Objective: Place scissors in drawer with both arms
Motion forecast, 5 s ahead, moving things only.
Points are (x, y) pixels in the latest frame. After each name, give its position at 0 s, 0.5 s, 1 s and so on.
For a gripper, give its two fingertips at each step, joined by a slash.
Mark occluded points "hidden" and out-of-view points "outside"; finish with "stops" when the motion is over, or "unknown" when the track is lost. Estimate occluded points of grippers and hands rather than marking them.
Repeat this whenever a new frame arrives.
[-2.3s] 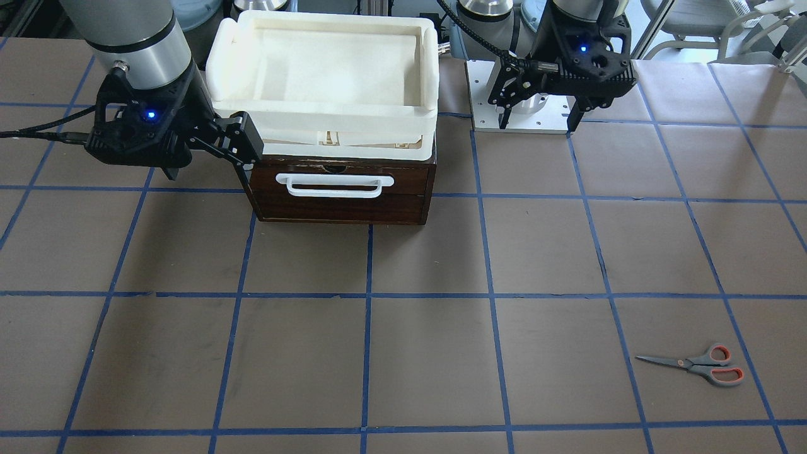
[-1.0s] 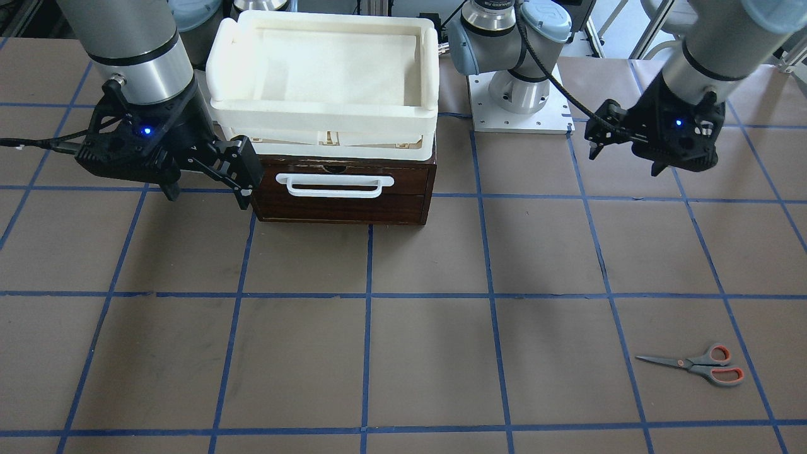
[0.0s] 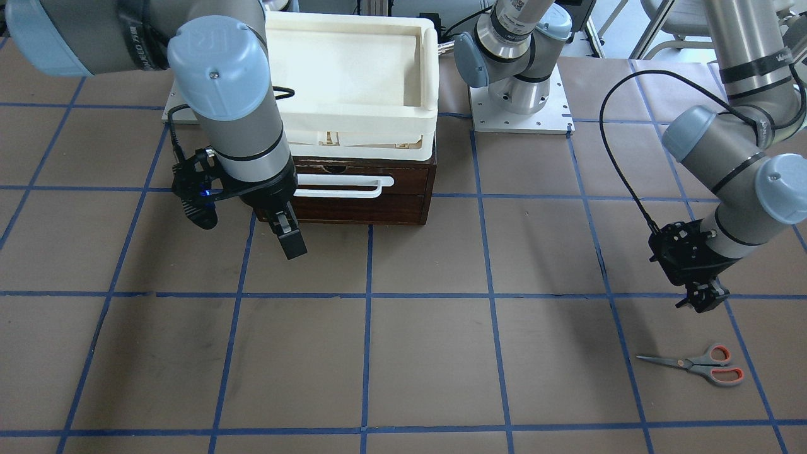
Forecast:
scissors with orange-grey handles: (700, 366) (700, 366) (700, 366) (700, 366) (700, 365) (700, 364) (700, 362) (699, 360) (699, 358) (699, 352) (698, 322)
robot's left gripper: (678, 303)/(653, 262) (691, 345)/(677, 303) (700, 367)/(687, 324) (693, 370)/(679, 328) (691, 374)/(678, 334) (687, 369)/(679, 342) (690, 368)/(681, 342) (689, 366)/(680, 340) (687, 363)/(679, 341) (688, 359)/(682, 344) (689, 335)/(683, 320)
robot's right gripper: (295, 251)/(276, 204) (317, 251)/(311, 202) (334, 247)/(331, 198) (335, 238)/(332, 190) (336, 233)/(332, 185) (336, 232)/(332, 184) (338, 232)/(334, 185) stops

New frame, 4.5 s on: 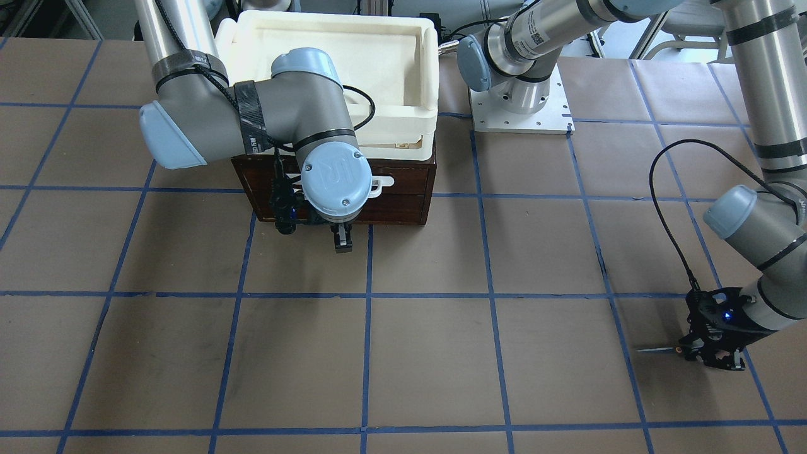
scissors with orange-grey handles: (699, 352) (697, 320) (664, 241) (628, 156) (595, 127) (587, 138) stops
wooden drawer with white handle: (337, 153) (337, 153) (337, 156) (337, 159) (336, 167) (334, 177) (332, 187) (331, 197) (330, 205) (329, 213) (328, 219)
robot's left gripper: (688, 358)/(682, 343) (688, 332)/(683, 316) (663, 256)/(657, 240) (622, 165)/(616, 149) (578, 134)/(573, 117) (575, 151)/(569, 134) stops
robot's right gripper: (341, 234)/(336, 187) (341, 236)/(337, 190) (344, 242)/(337, 196) (346, 250)/(337, 205) (346, 263)/(335, 217) (344, 280)/(332, 233) (343, 290)/(329, 243) (344, 303)/(329, 256) (343, 314)/(327, 266) (339, 326)/(321, 277) (340, 335)/(322, 286)

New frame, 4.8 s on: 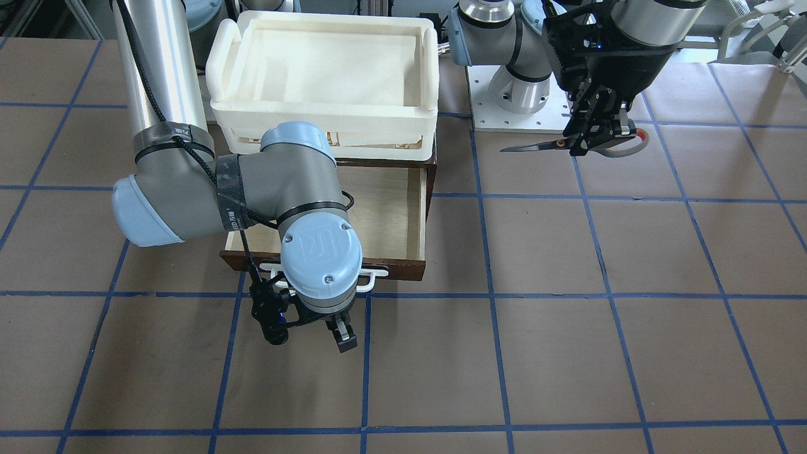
scissors with orange-grey handles: (586, 144) (586, 143) (586, 141) (586, 140) (510, 169) (431, 199) (376, 209) (348, 201) (345, 202) stops
robot's left gripper: (575, 154)/(569, 138) (574, 154)/(568, 138) (575, 152)/(569, 136) (575, 150)/(569, 134) (537, 168)/(533, 151) (437, 215)/(436, 199) (359, 219)/(361, 203) (337, 208)/(338, 193) (329, 201)/(331, 187) (326, 207)/(332, 171) (336, 218)/(340, 176)
robot's right gripper: (339, 332)/(321, 283) (340, 339)/(321, 290) (337, 337)/(319, 288) (332, 308)/(310, 257) (295, 272)/(248, 233) (234, 252)/(170, 228) (219, 241)/(147, 229) (183, 247)/(108, 238) (143, 250)/(67, 237) stops

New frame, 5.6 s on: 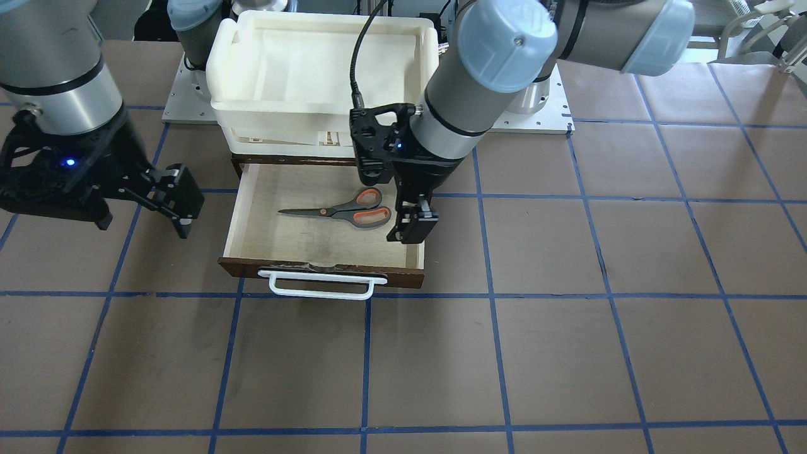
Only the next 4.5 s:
robot's left gripper: (392, 237)/(381, 184) (505, 198)/(465, 152) (609, 152)/(542, 127) (600, 139)/(533, 136) (577, 137)/(513, 140) (577, 135)/(513, 138) (579, 137)/(513, 134) stops
robot's right gripper: (183, 236)/(109, 227) (243, 202)/(172, 201) (242, 192)/(173, 191) (235, 191)/(166, 188) (232, 179)/(162, 176) (230, 172)/(158, 169) (230, 172)/(158, 169) (230, 172)/(159, 169) (228, 173)/(157, 170) (215, 176)/(143, 172)

